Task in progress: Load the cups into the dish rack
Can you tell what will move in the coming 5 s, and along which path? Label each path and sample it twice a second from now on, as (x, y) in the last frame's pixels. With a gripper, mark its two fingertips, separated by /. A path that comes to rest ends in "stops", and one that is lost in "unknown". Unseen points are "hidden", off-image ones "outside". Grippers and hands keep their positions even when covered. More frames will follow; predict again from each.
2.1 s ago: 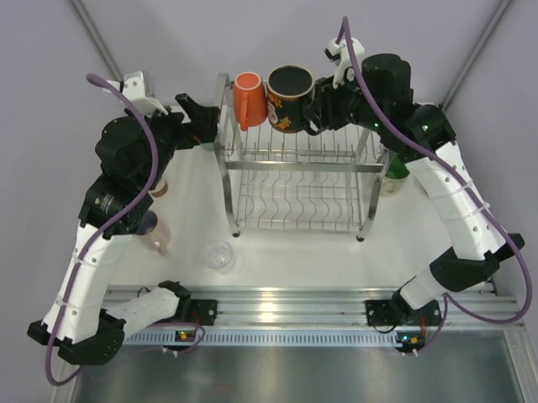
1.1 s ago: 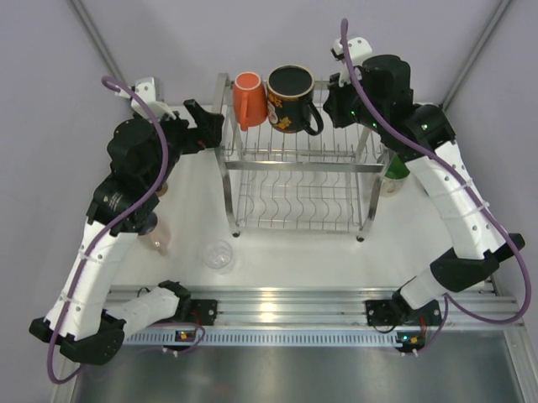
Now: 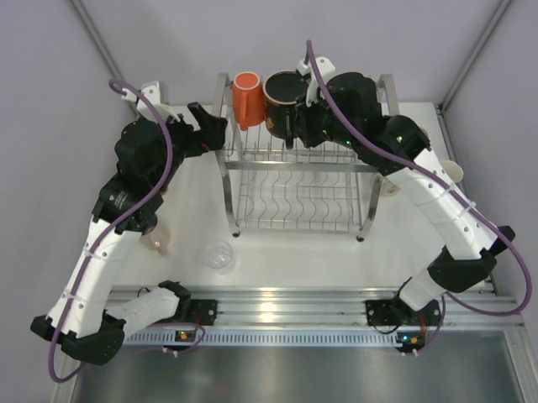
metal two-tier dish rack: (303, 155) (303, 155) (283, 160) (262, 165) (264, 164) (266, 164) (266, 164) (269, 162) (276, 159) (283, 157) (287, 158)
orange mug: (249, 100) (249, 100) (230, 99) (209, 97) (214, 95) (218, 93) (218, 93) (221, 93) (225, 92) (230, 93) (233, 98)
large black floral mug: (287, 106) (287, 106) (264, 111) (239, 116) (243, 115) (247, 113) (247, 113) (252, 111) (258, 107) (265, 105) (270, 108)
robot's left gripper: (193, 125)/(224, 119) (188, 130)/(220, 122) (175, 130)/(205, 118) (162, 135)/(189, 121) (168, 132)/(195, 120) (175, 126)/(202, 116) (174, 114)/(202, 106) (178, 113)/(205, 106) (179, 98)/(205, 94) (155, 86)/(184, 74) (171, 111)/(176, 109)
robot's right gripper: (291, 127)/(292, 127) (295, 125)/(295, 125) (331, 119)/(331, 119) (341, 125)/(345, 123) (341, 119)/(361, 121) (347, 123)/(363, 129) (350, 125)/(365, 132) (350, 120)/(353, 122) (357, 103)/(361, 106) (362, 95)/(367, 97) (365, 95)/(370, 97)

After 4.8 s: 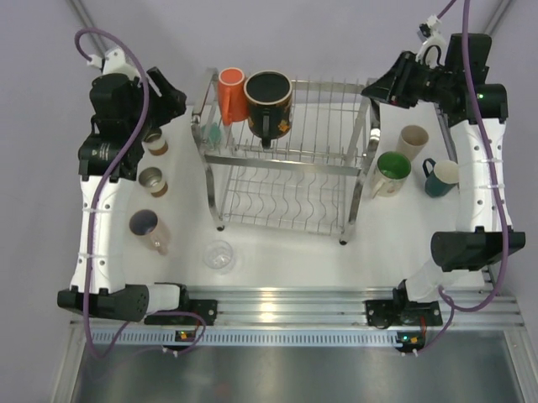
robot's left gripper: (161, 105)/(183, 95) (193, 120)/(195, 119) (204, 121)/(205, 120) (188, 121)/(202, 115) (160, 119)/(182, 108) (131, 139)/(150, 126) (150, 177)/(166, 166) (145, 183)/(161, 173) (153, 183)/(166, 177) (156, 176)/(169, 170) (153, 168)/(165, 162)
robot's right gripper: (365, 95)/(370, 96) (365, 95)/(369, 97) (365, 95)/(370, 96) (368, 90)/(380, 92) (390, 76)/(414, 81) (402, 112)/(430, 111) (394, 114)/(421, 112) (392, 116)/(419, 113) (385, 121)/(411, 115) (380, 123)/(405, 116) (379, 122)/(404, 115)

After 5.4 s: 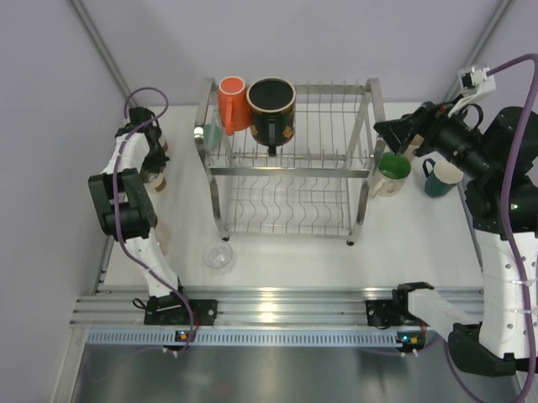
cream cup with brown band: (152, 178) (137, 102) (176, 35) (266, 52) (286, 62) (296, 67) (307, 72) (353, 40) (318, 88) (317, 103) (318, 115)
robot's left gripper: (160, 172)/(160, 172) (135, 92)/(136, 92) (148, 24)/(148, 24) (253, 58)/(252, 59) (271, 71)/(271, 72) (275, 77)/(275, 78) (286, 75)/(274, 86) (279, 71)/(275, 81) (223, 87)/(248, 86) (180, 104)/(211, 98) (171, 116)/(205, 106)
robot's right gripper: (376, 123)/(401, 116) (378, 99)/(400, 90) (365, 73)/(380, 51) (308, 84)/(321, 47) (293, 90)/(306, 48) (293, 85)/(306, 49) (304, 87)/(318, 54) (343, 45)/(370, 28) (306, 88)/(333, 79) (307, 110)/(332, 102) (308, 115)/(334, 106)

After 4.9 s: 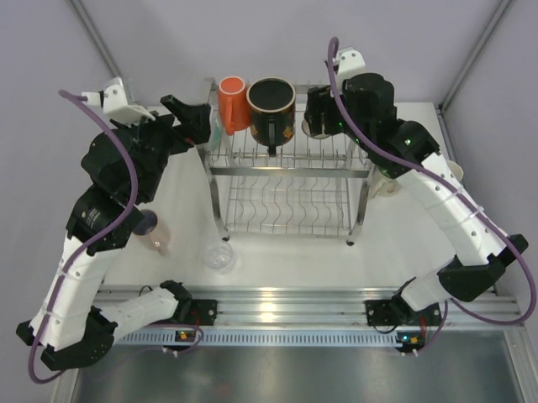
tall beige tumbler: hidden hidden hidden (411, 144) (411, 144) (411, 144) (411, 144) (411, 144) (411, 144) (416, 131) (422, 113)
robot's left gripper: (172, 115)/(206, 104) (170, 123)/(205, 112) (168, 124)/(202, 113) (175, 125)/(210, 118) (192, 132)/(225, 132) (198, 147)/(229, 149) (184, 147)/(213, 151) (182, 145)/(212, 150) (184, 144)/(213, 149) (203, 127)/(229, 136) (217, 116)/(241, 124)
robot's right gripper: (307, 115)/(333, 106) (310, 113)/(335, 105) (304, 113)/(336, 102) (328, 81)/(363, 72) (449, 104)/(473, 114) (444, 123)/(462, 134) (445, 130)/(462, 141) (436, 130)/(450, 139) (422, 137)/(435, 143) (421, 138)/(428, 141) (437, 116)/(437, 116)

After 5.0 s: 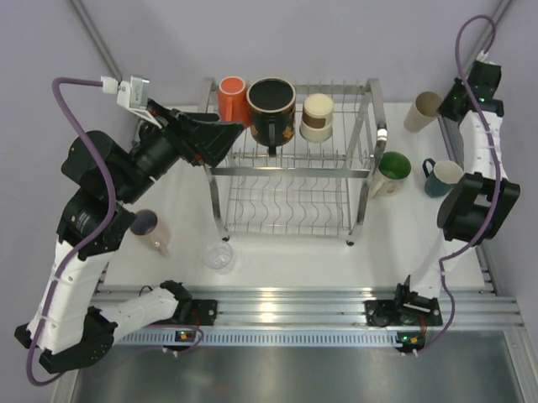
tall beige tumbler: (423, 112) (459, 31) (413, 63) (418, 65) (416, 66) (401, 66) (389, 68) (370, 66) (366, 75) (366, 85) (360, 83)
robot's left gripper: (217, 114)/(241, 122) (254, 73)/(263, 78) (284, 48)/(263, 47) (363, 53)/(340, 54) (377, 48)/(355, 55) (380, 44)/(371, 48) (374, 52)/(371, 57) (349, 57)/(359, 66) (352, 43)/(375, 55) (354, 68)/(380, 81) (346, 65)/(373, 78)
robot's right gripper: (440, 111)/(440, 111) (497, 34)/(497, 34) (447, 57)/(447, 57) (463, 63)/(463, 62) (447, 57)/(447, 56) (426, 68)/(426, 68) (401, 85)/(406, 79) (381, 108)/(400, 90) (374, 141)/(397, 125) (398, 145)/(426, 128) (404, 146)/(435, 129)

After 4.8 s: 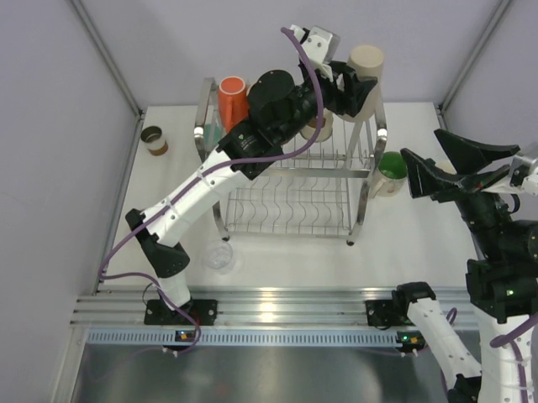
tall beige tumbler: (361, 84) (361, 83) (363, 83) (360, 86) (357, 91) (358, 94) (357, 95) (355, 100) (353, 105) (352, 108) (352, 112)
robot's left gripper: (348, 65)/(375, 78) (347, 65)/(374, 78) (351, 66)/(377, 80) (344, 66)/(372, 78) (343, 75)/(370, 87) (344, 80)/(370, 93) (345, 80)/(370, 92) (342, 82)/(368, 94) (342, 85)/(370, 99) (344, 85)/(375, 101) (341, 70)/(373, 88)
robot's right gripper: (405, 145)/(436, 128) (406, 148)/(438, 130) (406, 148)/(438, 131) (405, 149)/(438, 130) (404, 149)/(437, 131) (404, 148)/(437, 130) (404, 148)/(438, 130) (405, 147)/(439, 130) (405, 147)/(439, 130) (405, 147)/(439, 130) (392, 136)/(423, 123)

